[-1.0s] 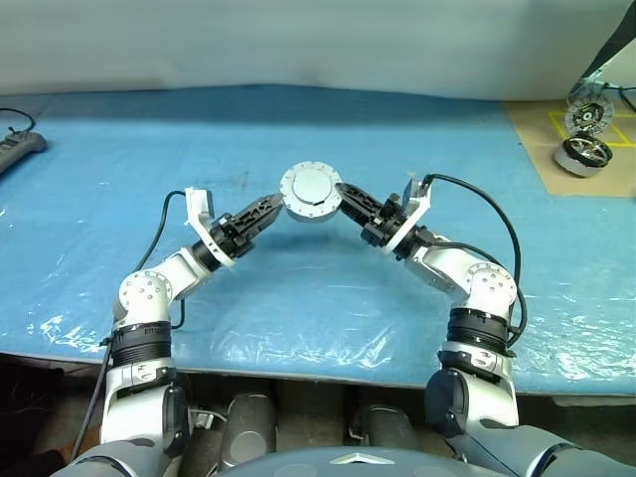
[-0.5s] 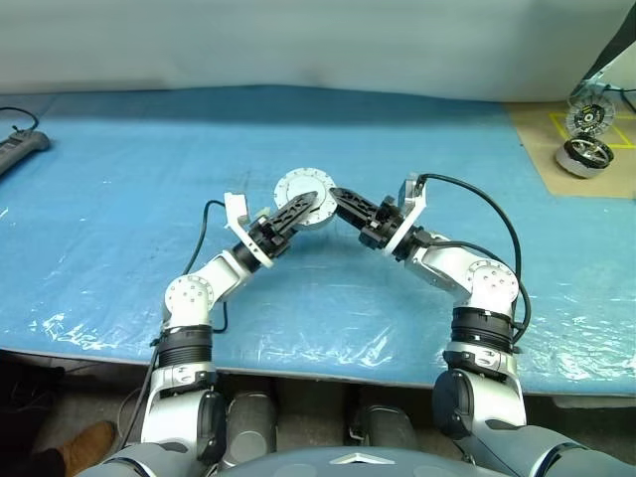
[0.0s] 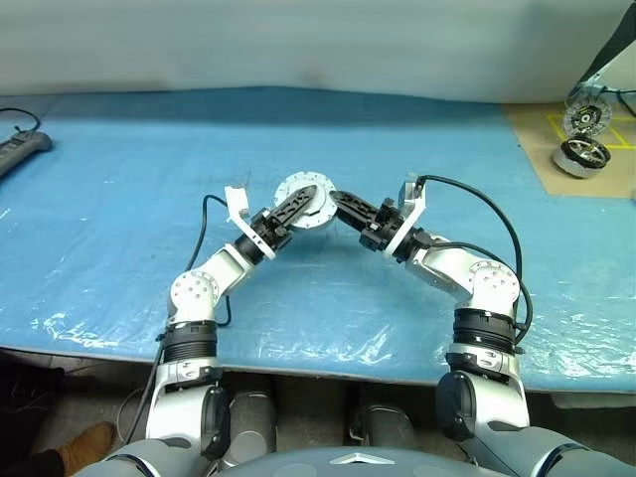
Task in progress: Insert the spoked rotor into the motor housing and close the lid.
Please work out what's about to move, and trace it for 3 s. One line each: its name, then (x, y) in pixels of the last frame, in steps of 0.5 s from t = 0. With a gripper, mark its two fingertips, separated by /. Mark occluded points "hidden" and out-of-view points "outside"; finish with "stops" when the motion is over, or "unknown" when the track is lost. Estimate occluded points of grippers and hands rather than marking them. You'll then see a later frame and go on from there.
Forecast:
round silver motor housing: (305, 201) (307, 202) (314, 198) (293, 180) (247, 184) (240, 195) (228, 202)
left gripper: (316, 186)/(308, 209) (316, 186)/(309, 208) (320, 182)/(313, 204) (297, 164)/(293, 187) (251, 171)/(248, 192) (244, 174)/(238, 197) (207, 167)/(201, 195)
right gripper: (330, 192)/(328, 207) (331, 191)/(330, 207) (338, 177)/(338, 201) (347, 179)/(351, 200) (353, 205)/(358, 214) (346, 216)/(352, 225) (346, 225)/(352, 235)

